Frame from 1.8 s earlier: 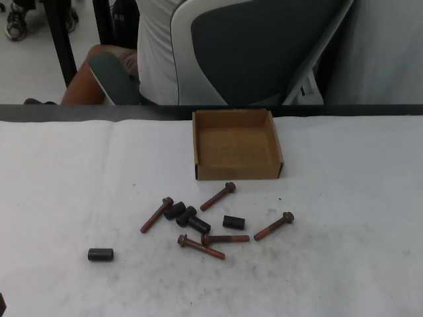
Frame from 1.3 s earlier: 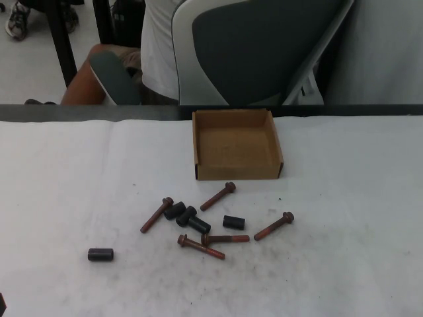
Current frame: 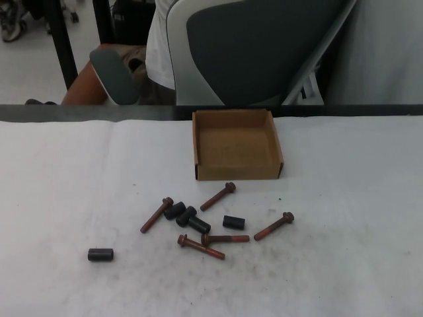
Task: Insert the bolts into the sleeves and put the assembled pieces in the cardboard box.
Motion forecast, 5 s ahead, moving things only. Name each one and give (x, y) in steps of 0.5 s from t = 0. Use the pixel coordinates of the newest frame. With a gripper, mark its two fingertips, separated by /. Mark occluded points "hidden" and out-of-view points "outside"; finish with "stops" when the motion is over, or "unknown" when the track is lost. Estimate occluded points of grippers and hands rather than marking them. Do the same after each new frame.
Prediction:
left gripper: outside (10, 274)/(15, 282) (20, 259)/(28, 271) (37, 273)/(45, 287) (51, 237)/(57, 250) (96, 218)/(99, 231) (106, 226)/(107, 235) (107, 239)/(104, 245) (97, 250)/(93, 255) (116, 242)/(105, 266) (111, 241)/(99, 268)
right gripper: outside outside outside outside outside (372, 181)/(376, 196) (364, 191)/(368, 205) (355, 203)/(357, 215) (328, 199)/(335, 206) (311, 187)/(321, 191) (288, 182)/(307, 193)

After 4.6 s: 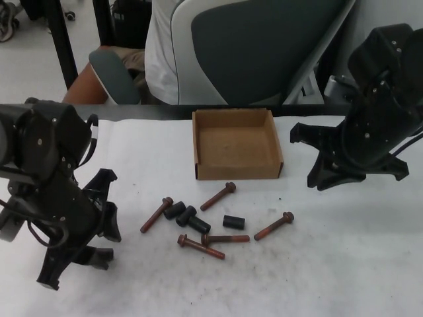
left gripper: (119, 240)/(107, 268) (110, 241)/(98, 268) (105, 246)/(93, 272) (106, 253)/(94, 278) (106, 245)/(96, 271) (106, 241)/(96, 267) (107, 241)/(97, 267) (108, 245)/(98, 267) (109, 251)/(100, 267) (109, 254)/(101, 267) (109, 254)/(101, 267)
right gripper: (309, 185)/(319, 190) (284, 182)/(306, 194) (270, 182)/(297, 199) (265, 192)/(290, 211) (259, 205)/(283, 226) (258, 213)/(282, 234) (260, 215)/(284, 236) (264, 216)/(285, 234) (270, 220)/(286, 233) stops

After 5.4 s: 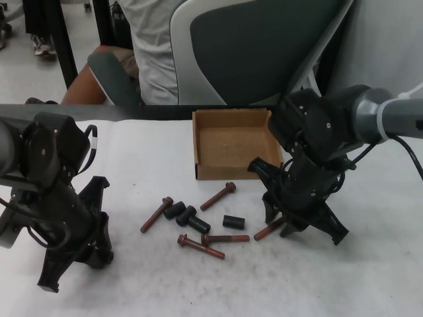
black sleeve: (101, 256) (101, 256) (103, 255) (88, 205) (117, 215) (174, 263) (210, 268) (223, 250) (227, 237) (229, 229) (230, 222)
rusty bolt: (274, 226) (278, 230) (279, 232) (310, 206) (307, 211) (283, 238) (254, 213) (240, 185) (240, 180) (240, 178) (240, 176)
left gripper: (109, 254)/(101, 267) (109, 260)/(102, 267) (113, 254)/(104, 265) (100, 202)/(95, 213) (127, 207)/(127, 222) (180, 252)/(187, 273) (215, 258)/(225, 278) (229, 240)/(239, 258) (234, 227)/(245, 244) (236, 218)/(247, 234) (237, 212)/(248, 227)
right gripper: (267, 223)/(282, 236) (274, 228)/(282, 235) (274, 230)/(283, 236) (304, 199)/(312, 206) (300, 203)/(306, 213) (273, 230)/(276, 245) (242, 203)/(243, 219) (228, 173)/(229, 190) (228, 168)/(229, 186) (228, 165)/(229, 183) (228, 162)/(229, 180)

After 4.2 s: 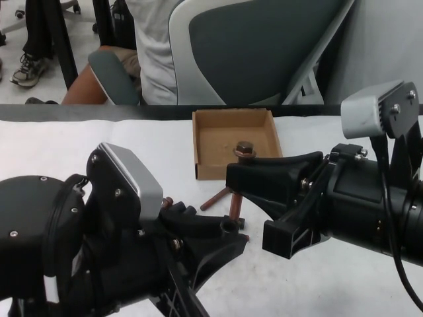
black sleeve: (228, 233) (230, 226) (231, 219) (230, 216) (232, 204) (218, 158) (215, 139) (215, 129) (215, 119) (217, 120) (213, 123)
rusty bolt: (240, 180) (240, 178) (240, 175) (240, 178) (239, 171) (220, 158) (216, 146) (217, 135) (217, 124) (219, 126) (215, 128)
left gripper: (235, 223)/(246, 239) (236, 216)/(247, 231) (238, 209)/(249, 223) (237, 206)/(248, 221) (240, 197)/(251, 211) (224, 150)/(234, 161) (220, 130)/(226, 140) (221, 120)/(221, 130) (222, 109)/(217, 120) (225, 114)/(219, 123) (221, 119)/(214, 128)
right gripper: (228, 166)/(229, 185) (228, 163)/(229, 182) (228, 160)/(229, 179) (229, 166)/(229, 184) (236, 163)/(227, 180) (257, 179)/(233, 198) (271, 200)/(251, 221) (283, 220)/(271, 243) (295, 241)/(291, 265) (257, 217)/(263, 237) (232, 197)/(242, 215)

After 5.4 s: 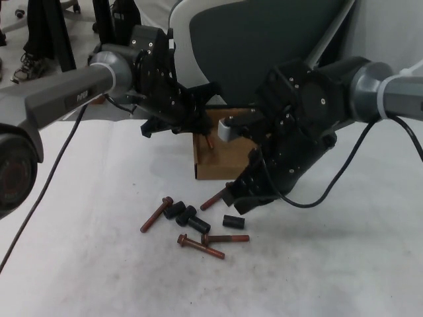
black sleeve: (204, 127) (206, 131) (242, 143) (245, 143) hidden hidden hidden hidden hidden hidden (245, 143)
rusty bolt: (206, 132) (208, 137) (241, 146) (245, 146) (245, 146) hidden hidden hidden hidden hidden (245, 146)
black sleeve: (234, 223) (234, 223) (234, 223) (234, 223) (234, 223) hidden hidden hidden hidden hidden (274, 178)
left gripper: (211, 122)/(205, 132) (212, 126)/(206, 135) (206, 119)/(194, 130) (206, 104)/(195, 125) (165, 112)/(153, 132) (168, 151)/(147, 161) (164, 178)/(139, 178) (159, 178)/(135, 177) (161, 156)/(141, 155) (162, 187)/(142, 184) (162, 212)/(142, 208)
right gripper: (231, 186)/(241, 203) (225, 192)/(235, 209) (227, 197)/(236, 213) (229, 193)/(238, 209) (220, 203)/(233, 225) (222, 210)/(233, 229) (225, 220)/(233, 230) (224, 220)/(232, 232) (221, 182)/(228, 192) (250, 178)/(249, 192) (273, 174)/(266, 191)

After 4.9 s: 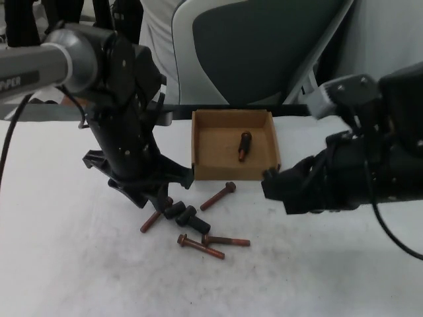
black sleeve: (274, 179) (277, 175) (281, 170) (282, 176) (290, 193) (303, 215) (307, 279) (300, 307) (282, 308) (252, 302) (229, 285)
rusty bolt: (157, 215) (157, 215) (157, 215) (157, 215) (157, 214) (161, 215) (163, 214) (166, 205) (166, 193) (153, 189) (157, 196)
black sleeve: (174, 211) (175, 210) (175, 210) (176, 209) (184, 205) (184, 205) (187, 204) stops
left gripper: (162, 211)/(142, 207) (161, 216)/(142, 212) (160, 220)/(143, 216) (159, 223)/(143, 219) (168, 215)/(155, 212) (168, 214)/(159, 213) (171, 213)/(162, 214) (174, 201)/(165, 203) (172, 182)/(166, 186) (156, 170)/(158, 181) (157, 172)/(164, 187)
right gripper: (272, 175)/(265, 192) (275, 171)/(269, 189) (278, 166)/(274, 186) (279, 173)/(275, 194) (286, 190)/(282, 211) (300, 211)/(297, 234) (306, 273)/(301, 293) (299, 299)/(294, 316) (281, 300)/(275, 316) (250, 295)/(243, 314) (227, 280)/(220, 300)

